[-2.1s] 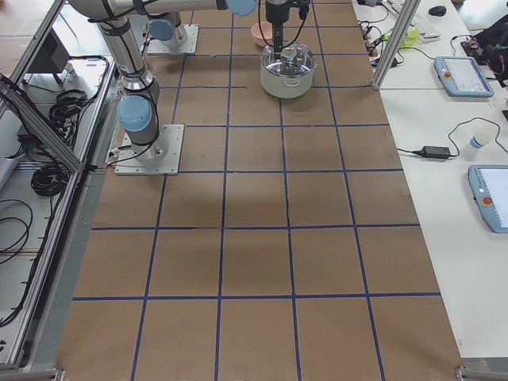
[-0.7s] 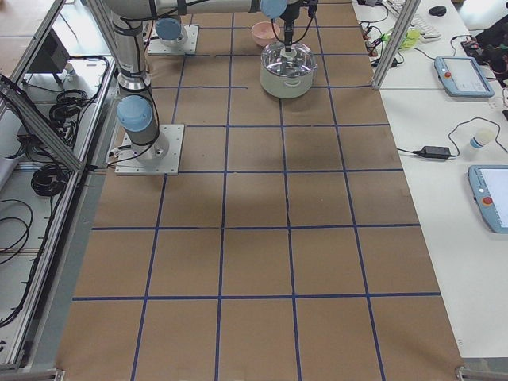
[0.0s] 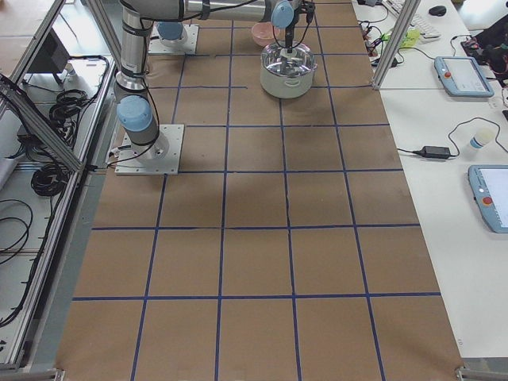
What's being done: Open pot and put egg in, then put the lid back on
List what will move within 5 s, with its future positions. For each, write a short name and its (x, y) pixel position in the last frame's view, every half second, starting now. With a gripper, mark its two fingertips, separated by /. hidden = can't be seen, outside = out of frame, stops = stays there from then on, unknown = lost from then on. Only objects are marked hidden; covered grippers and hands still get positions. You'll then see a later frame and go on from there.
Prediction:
glass pot lid: (288, 59) (288, 59) (288, 59) (288, 59) (288, 59) (288, 59) (288, 59) (289, 57) (289, 56) (284, 61) (279, 66)
robot's left gripper: (260, 3)/(270, 11) (258, 18)/(269, 25) (258, 24)/(269, 30) (258, 26)/(269, 32) (258, 28)/(270, 33) (257, 31)/(269, 36) stops
robot's right gripper: (291, 39)/(290, 53) (290, 43)/(288, 57) (291, 45)/(291, 57) (287, 45)/(288, 57) (287, 46)/(288, 57) (288, 46)/(289, 56) (289, 47)/(290, 55) (289, 48)/(289, 55) (293, 43)/(294, 50) (287, 45)/(287, 53) (281, 52)/(282, 61)

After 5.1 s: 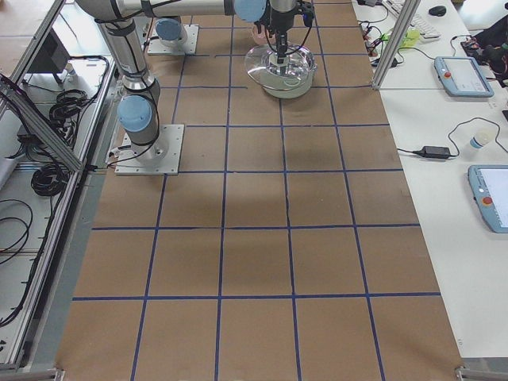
robot's left gripper: (259, 33)/(270, 39) (260, 34)/(269, 39) (262, 36)/(267, 39) (262, 36)/(267, 39) (263, 35)/(268, 38) (267, 30)/(272, 32) (273, 21)/(279, 23) (282, 21)/(287, 24) (285, 38)/(289, 41) (285, 48)/(289, 51) (284, 51)/(288, 54)

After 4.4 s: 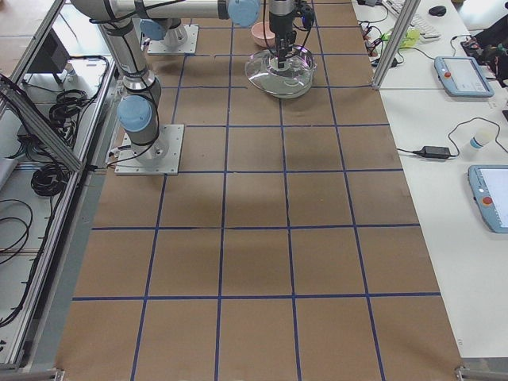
glass pot lid: (279, 71) (279, 71) (279, 71) (279, 71) (281, 69) (290, 58) stops
robot's left gripper: (286, 47)/(290, 50) (284, 51)/(288, 54) (286, 46)/(290, 51) (291, 28)/(296, 34) outside/(280, 1) outside outside outside stops
robot's right gripper: (280, 59)/(282, 67) (280, 59)/(281, 67) (280, 59)/(281, 67) (280, 59)/(282, 67) (281, 58)/(282, 66) (291, 47)/(292, 54) stops

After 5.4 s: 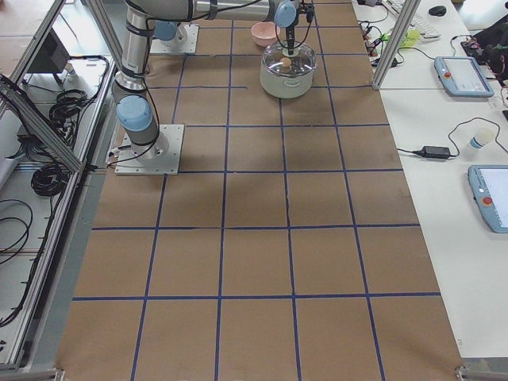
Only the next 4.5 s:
robot's right gripper: (291, 48)/(291, 55) (290, 49)/(290, 56) (289, 49)/(290, 56) (289, 50)/(289, 56) (288, 50)/(289, 57) (289, 43)/(290, 54) (289, 42)/(290, 54) (278, 49)/(278, 65) (272, 49)/(272, 66) (276, 43)/(276, 60)

